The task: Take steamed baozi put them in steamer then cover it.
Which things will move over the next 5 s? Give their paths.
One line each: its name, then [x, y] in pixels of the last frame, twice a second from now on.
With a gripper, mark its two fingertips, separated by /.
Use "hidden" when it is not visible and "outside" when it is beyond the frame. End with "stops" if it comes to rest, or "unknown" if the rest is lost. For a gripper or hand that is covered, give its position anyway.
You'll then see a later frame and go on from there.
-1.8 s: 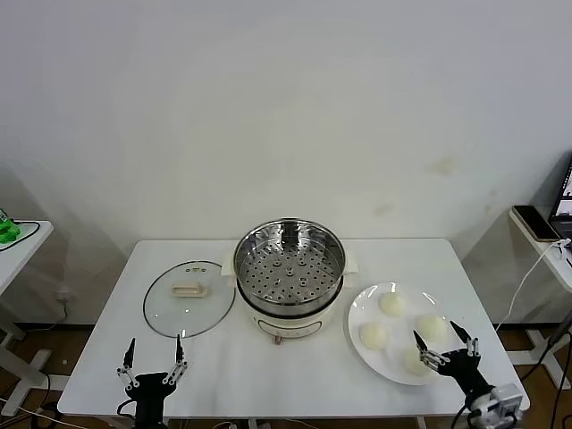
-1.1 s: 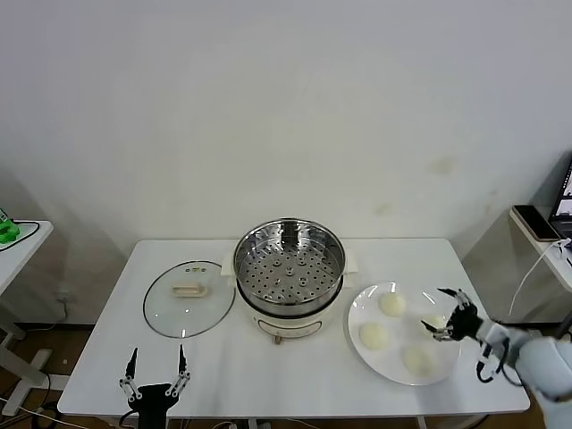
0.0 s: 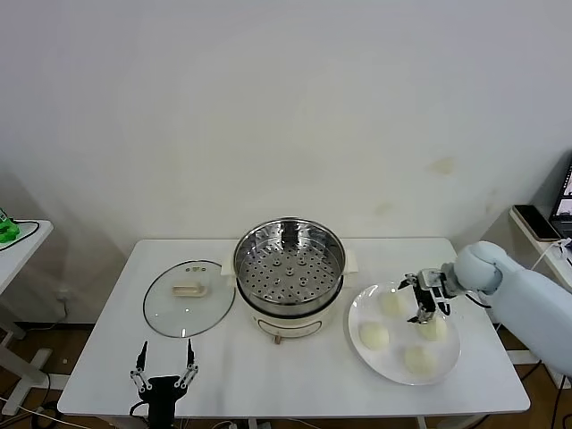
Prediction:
white baozi: [392, 304] [392, 304] [392, 304] [395, 303] [405, 292] [409, 259] [370, 247] [331, 234] [298, 229] [290, 245] [287, 244]
robot's left gripper: [146, 343]/[189, 341] [145, 343]/[188, 340] [143, 341]/[187, 339] [144, 341]/[188, 339] [144, 342]/[187, 340] [142, 341]/[185, 339] [141, 344]/[184, 342] [138, 345]/[181, 342] [134, 345]/[178, 341] [128, 349]/[172, 344] [125, 349]/[170, 344]
robot's right gripper: [396, 296]/[404, 326] [395, 297]/[403, 325] [392, 298]/[397, 320] [397, 300]/[401, 319] [409, 281]/[414, 300] [402, 237]/[407, 257] [357, 200]/[365, 220] [310, 205]/[324, 222] [288, 232]/[305, 245] [282, 242]/[300, 252] [280, 242]/[298, 250]

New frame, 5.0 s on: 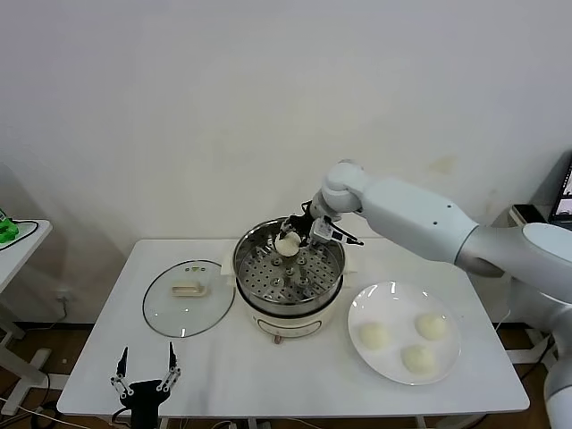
robot's left gripper: [125, 349]/[170, 344] [127, 348]/[172, 343] [132, 348]/[176, 343] [140, 342]/[184, 340] [142, 338]/[185, 337] stops
robot's right gripper: [280, 242]/[298, 250] [275, 240]/[299, 251] [283, 221]/[311, 237] [353, 213]/[377, 239] [395, 269]/[413, 301] [389, 308]/[404, 342] [379, 321]/[392, 354] [373, 326]/[385, 359] [373, 331]/[382, 357] [374, 336]/[380, 353] [389, 324]/[394, 341]

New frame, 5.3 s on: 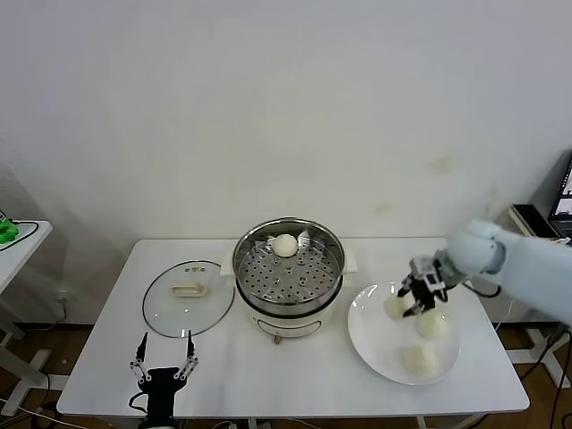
white baozi: [398, 307] [376, 250] [314, 242] [295, 250] [276, 258] [257, 266] stops
robot's left gripper: [146, 334]/[190, 332] [149, 332]/[192, 331] [144, 331]/[186, 329] [137, 330]/[180, 328] [133, 331]/[177, 329] [134, 330]/[178, 328] [139, 331]/[182, 329] [139, 332]/[183, 331] [144, 336]/[187, 335] [145, 339]/[188, 339] [143, 341]/[186, 340]
robot's right gripper: [400, 290]/[405, 307] [364, 240]/[368, 258] [305, 242]/[309, 259] [274, 254]/[277, 271] [262, 262]/[265, 278] [260, 262]/[262, 279] [269, 246]/[273, 277] [324, 215]/[333, 247] [398, 254]/[415, 287] [433, 326]/[449, 363] [431, 341]/[447, 378]

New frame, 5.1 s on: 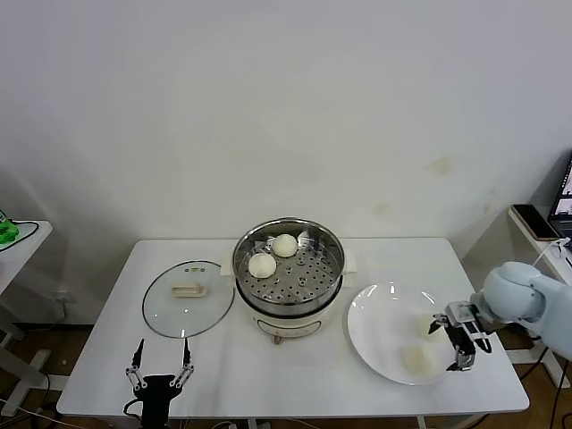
white baozi: [418, 359] [419, 359] [419, 359] [420, 358] [420, 331] [419, 303] [388, 275] [335, 246] [301, 246] [292, 268] [289, 282]
robot's left gripper: [142, 341]/[185, 340] [141, 342]/[185, 341] [142, 342]/[185, 341] [142, 342]/[185, 341] [142, 342]/[185, 341] [141, 339]/[184, 338] [142, 340]/[185, 339] [137, 341]/[181, 340] [132, 348]/[176, 345] stops
robot's right gripper: [428, 341]/[443, 377] [419, 346]/[433, 380] [419, 353]/[429, 378] [421, 355]/[429, 375] [424, 350]/[431, 367] [424, 306]/[429, 322] [390, 233]/[396, 249] [325, 217]/[333, 233] [293, 248]/[306, 261] [285, 268]/[300, 278] [283, 282]/[299, 291]

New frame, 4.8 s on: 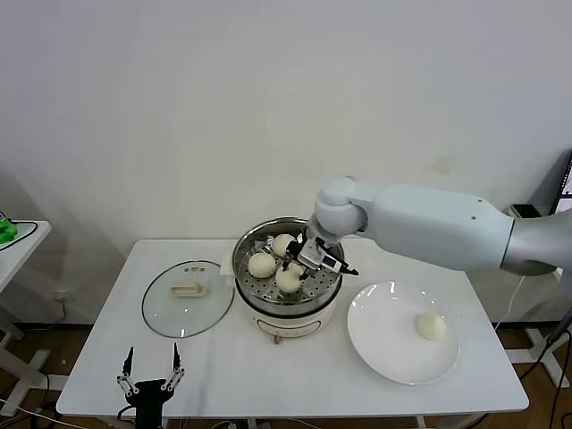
white baozi: [432, 326] [432, 326] [432, 326] [432, 326] [432, 326] [432, 326] [432, 326] [432, 326] [432, 324] [432, 321] [417, 294]
robot's right gripper: [284, 278]/[299, 287] [284, 285]/[300, 293] [282, 275]/[310, 291] [301, 230]/[329, 253] [384, 217]/[403, 247] [430, 271]/[442, 304] [437, 302]/[446, 335] [434, 317]/[442, 347] [429, 322]/[435, 347] [430, 322]/[434, 341] [427, 287]/[430, 306]

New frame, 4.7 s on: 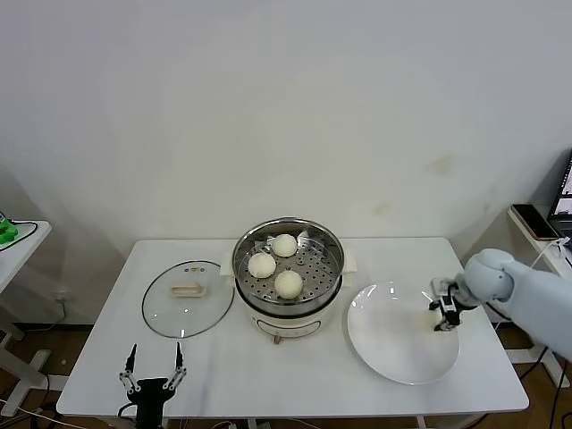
white baozi: [433, 320] [407, 277] [368, 240] [324, 247] [312, 257] [310, 262] stops
robot's left gripper: [135, 346]/[178, 344] [140, 340]/[182, 339] [144, 338]/[186, 337] [143, 335]/[185, 334] [141, 335]/[183, 333] [140, 335]/[182, 334] [139, 336]/[182, 334] [140, 336]/[182, 335] [136, 332]/[178, 329] [137, 329]/[179, 328] [139, 335]/[180, 335]
robot's right gripper: [432, 314]/[436, 333] [414, 269]/[417, 288] [362, 231]/[364, 252] [321, 244]/[322, 263] [314, 254]/[314, 273] [312, 260]/[312, 278] [315, 259]/[316, 277] [318, 246]/[320, 277] [321, 214]/[319, 247] [343, 183]/[328, 216] [384, 178]/[352, 202]

